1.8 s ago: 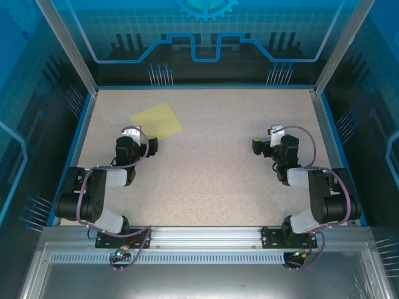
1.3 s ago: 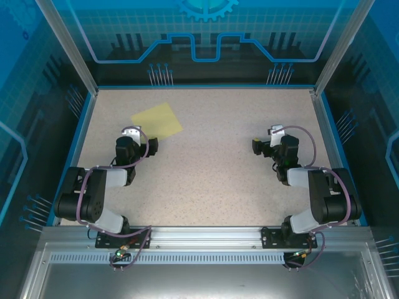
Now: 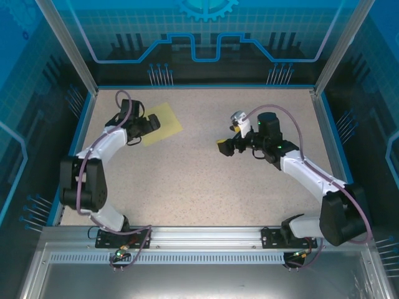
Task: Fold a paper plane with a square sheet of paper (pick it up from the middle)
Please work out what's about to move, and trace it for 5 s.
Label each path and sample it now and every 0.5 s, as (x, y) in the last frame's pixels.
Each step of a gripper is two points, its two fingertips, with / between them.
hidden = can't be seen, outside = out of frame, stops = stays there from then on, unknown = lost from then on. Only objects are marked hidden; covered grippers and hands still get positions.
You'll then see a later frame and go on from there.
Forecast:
yellow square paper sheet: (156, 124) (156, 124) (156, 124) (156, 124) (160, 131) (169, 148) (173, 154) (175, 154) (185, 156) (200, 159) (212, 162)
robot's left gripper: (136, 133)/(154, 124) (144, 133)/(163, 126) (148, 136)/(165, 129) (151, 140)/(170, 134) (153, 146)/(172, 139) (162, 165)/(182, 162) (156, 160)/(177, 155) (157, 158)/(177, 153) (173, 159)/(193, 157) (195, 162)/(215, 160) (177, 153)/(198, 150)
robot's right gripper: (218, 142)/(231, 129) (203, 142)/(214, 128) (199, 141)/(211, 129) (197, 140)/(209, 129) (197, 140)/(208, 129) (197, 142)/(208, 132) (201, 145)/(213, 133) (203, 144)/(214, 132) (206, 152)/(217, 142) (216, 163)/(232, 158) (214, 168)/(233, 165)

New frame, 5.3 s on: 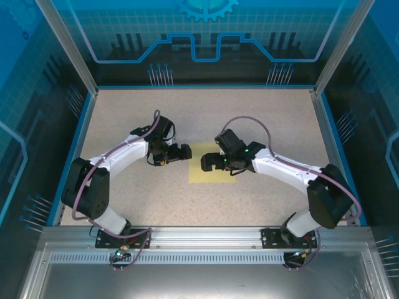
robot's left gripper: (169, 162)/(188, 158) (166, 172)/(185, 168) (162, 175)/(181, 171) (163, 176)/(182, 172) (163, 178)/(182, 174) stops
robot's right gripper: (205, 165)/(226, 164) (200, 160)/(221, 159) (199, 163)/(219, 162) (202, 162)/(220, 162) (203, 161)/(220, 161) (204, 161)/(219, 161) (203, 160)/(218, 160) (198, 153)/(216, 151) (200, 154)/(218, 152) (201, 153)/(217, 152) (204, 154)/(214, 153)

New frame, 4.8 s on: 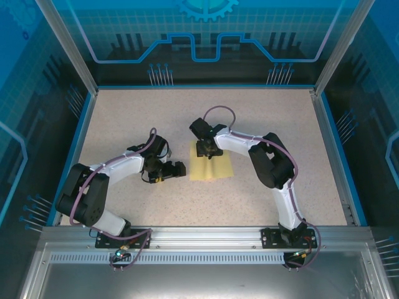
yellow square paper sheet: (211, 159) (208, 159) (201, 156) (195, 157) (201, 163) (207, 170) (209, 171) stops
robot's left gripper: (164, 179)/(183, 175) (164, 179)/(183, 175) (164, 166)/(183, 162) (170, 159)/(187, 152) (189, 167)/(202, 161) (194, 172)/(203, 169) (198, 178)/(204, 177) (201, 176)/(205, 175) (201, 175)/(206, 174) (201, 174)/(206, 173) (199, 170)/(206, 169)
robot's right gripper: (203, 153)/(214, 152) (205, 153)/(211, 153) (192, 143)/(197, 144) (198, 151)/(202, 153) (205, 161)/(209, 162) (208, 163)/(212, 164) (208, 163)/(213, 164) (212, 164)/(221, 166) (211, 161)/(220, 161) (216, 164)/(223, 164) (215, 164)/(223, 164)

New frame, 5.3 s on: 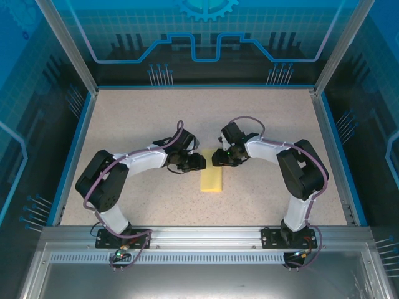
robot's left gripper: (197, 168)/(204, 167) (190, 165)/(196, 163) (188, 165)/(194, 163) (189, 165)/(196, 163) (194, 167)/(200, 166) (201, 172)/(206, 171) stops
robot's right gripper: (215, 164)/(223, 164) (215, 164)/(223, 164) (215, 165)/(223, 164) (215, 165)/(223, 164) (215, 165)/(223, 164) (215, 165)/(223, 164) (215, 165)/(223, 164) (216, 159)/(226, 159) (212, 165)/(214, 166) (214, 169)/(216, 169) (215, 169)/(217, 170)

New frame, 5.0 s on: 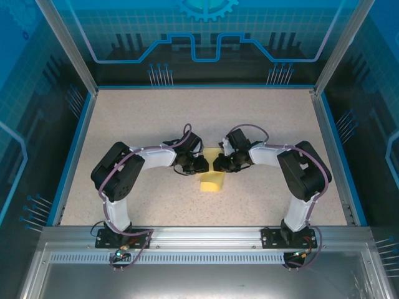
robot's right gripper: (215, 169)/(217, 170) (221, 168)/(223, 169) (217, 160)/(219, 160) (218, 160)/(221, 161) (224, 154)/(226, 155) (222, 150)/(224, 150) (218, 151)/(221, 152) (225, 148)/(227, 149) (215, 163)/(217, 164) (215, 172)/(217, 172) (217, 177)/(220, 178)

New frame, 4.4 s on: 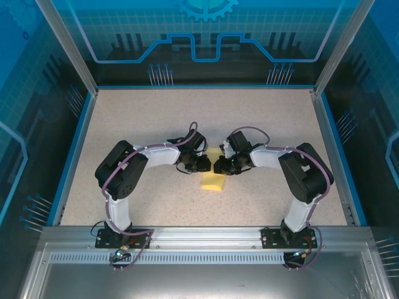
robot's left gripper: (204, 170)/(207, 170) (204, 170)/(207, 170) (204, 170)/(207, 170) (204, 170)/(207, 170) (204, 170)/(208, 170) (204, 171)/(208, 170) (204, 170)/(208, 170) (204, 170)/(209, 170) (203, 167)/(211, 167) (193, 170)/(205, 170) (193, 180)/(205, 177)
robot's right gripper: (215, 172)/(217, 172) (216, 175)/(219, 176) (221, 183)/(224, 183) (216, 184)/(218, 184) (218, 189)/(221, 189) (218, 193)/(221, 193) (216, 189)/(218, 189) (222, 189)/(224, 189) (223, 162)/(226, 163) (224, 165)/(227, 166) (225, 165)/(227, 166)

